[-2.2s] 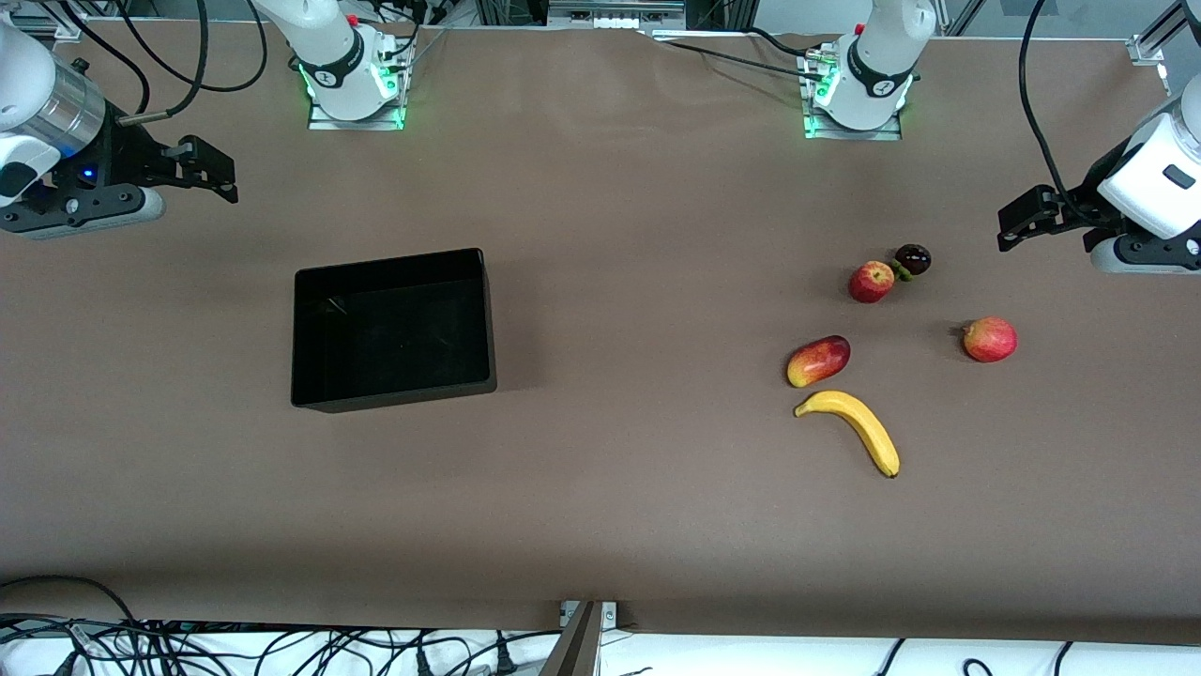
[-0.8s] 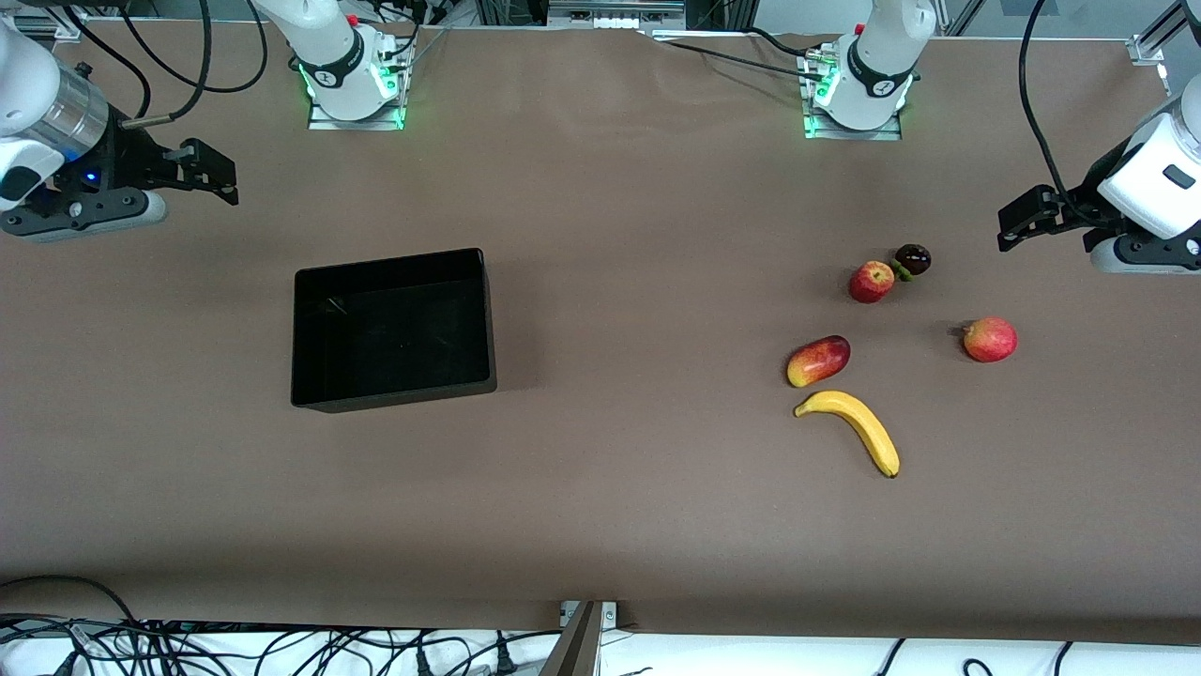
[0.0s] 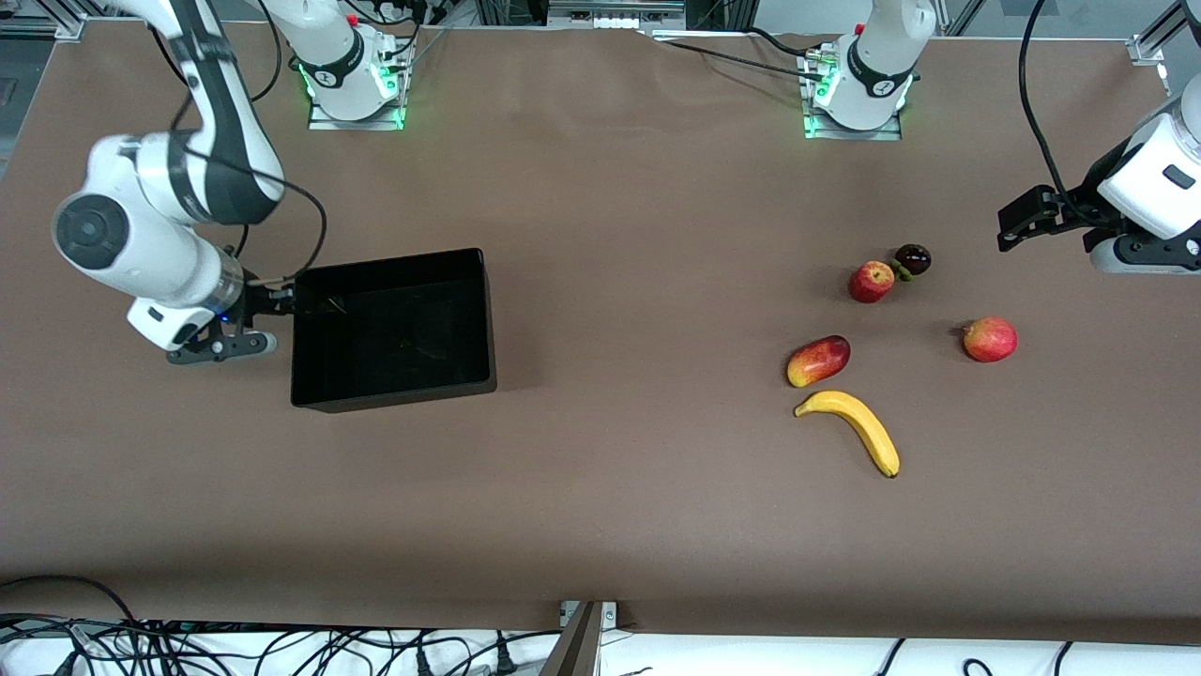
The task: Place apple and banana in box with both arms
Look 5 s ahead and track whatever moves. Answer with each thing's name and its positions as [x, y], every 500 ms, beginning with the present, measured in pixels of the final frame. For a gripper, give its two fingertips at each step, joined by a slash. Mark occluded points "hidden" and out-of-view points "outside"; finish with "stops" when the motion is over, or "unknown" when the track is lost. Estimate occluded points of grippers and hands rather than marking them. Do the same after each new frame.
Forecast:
black box: [394, 330] [394, 330] [410, 335] [425, 339] [548, 325] [641, 313] [697, 305] [702, 295] stops
robot's left gripper: [1003, 244]/[1082, 245] [1003, 244]/[1082, 245] [1003, 244]/[1082, 245] [1003, 243]/[1082, 244] [999, 238]/[1077, 239] [945, 271]/[1012, 274] [880, 299]/[936, 305] [861, 288]/[911, 296] [850, 278]/[889, 285] [847, 271]/[885, 282] [754, 258]/[793, 268]
robot's right gripper: [249, 319]/[306, 311] [269, 335]/[317, 330] [299, 335]/[309, 334] [318, 340]/[320, 339] [456, 310]/[459, 310] [562, 291]/[565, 291] [605, 290]/[607, 290] [604, 293]/[615, 292] [542, 317]/[596, 315] [341, 284]/[407, 282] [147, 226]/[220, 216]

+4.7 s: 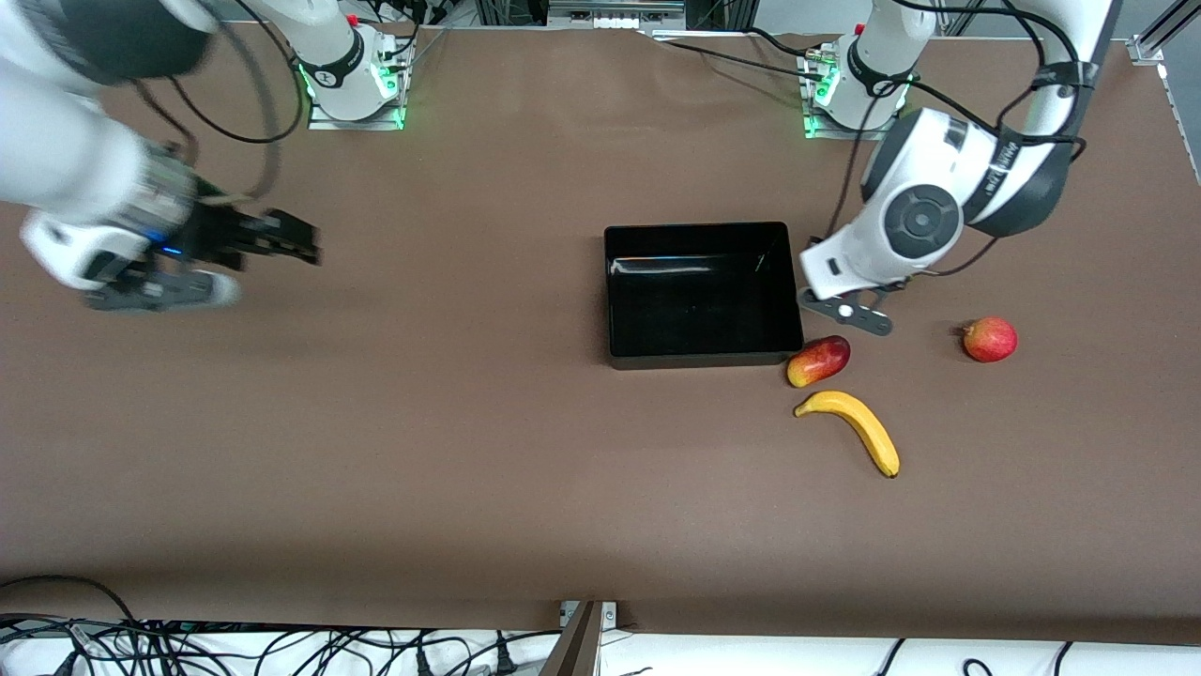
yellow banana: [854, 426] [854, 426] [854, 426] [854, 426] [854, 426] [854, 426] [854, 426] [850, 423] [833, 406] [812, 386] [721, 302]
robot's left gripper: [819, 266]/[859, 281] [721, 260]/[760, 266] [717, 265]/[752, 270] [714, 268]/[762, 275] [810, 311]/[870, 308] [845, 384]/[897, 362] [852, 437]/[890, 407] [845, 434]/[866, 417] [862, 438]/[876, 426] [806, 384]/[825, 376] [716, 308]/[735, 306]
robot's right gripper: [244, 260]/[313, 254] [142, 216]/[217, 206] [138, 224]/[215, 214] [141, 228]/[218, 218] [140, 233]/[217, 223] stops

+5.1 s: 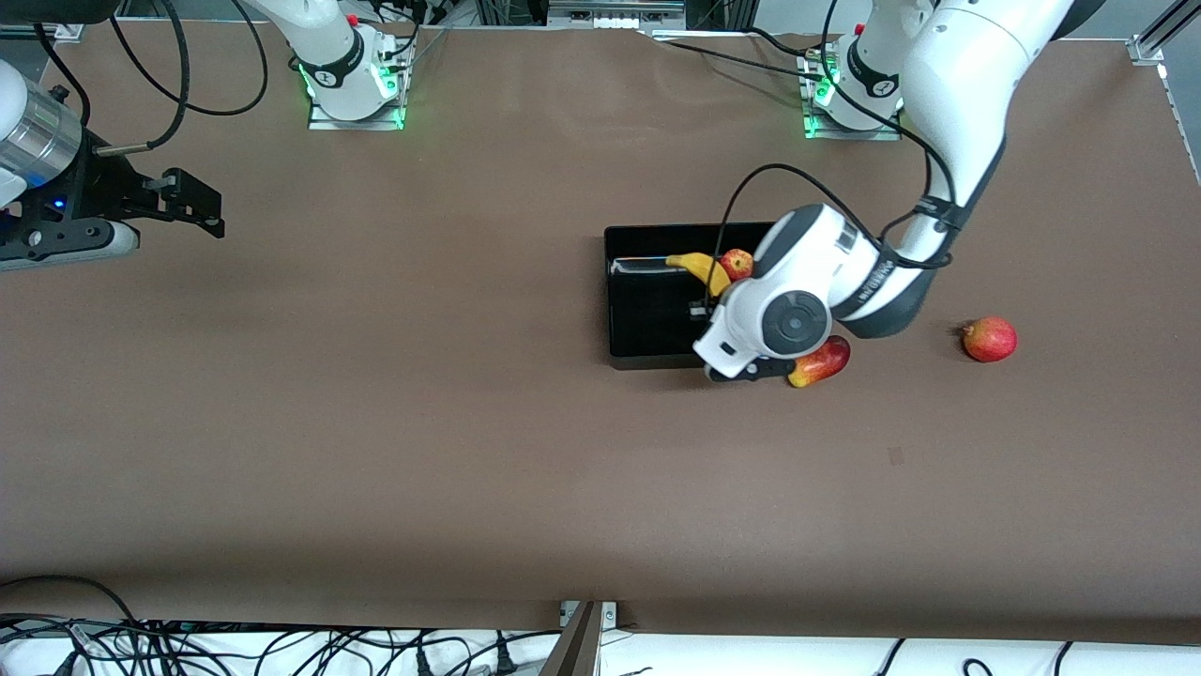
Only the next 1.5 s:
yellow banana: [711, 293] [689, 284] [680, 280] [679, 284]
robot's left gripper: [711, 305]/[730, 303] [694, 278]/[714, 277] [679, 280]/[696, 279] [676, 286]/[707, 283]

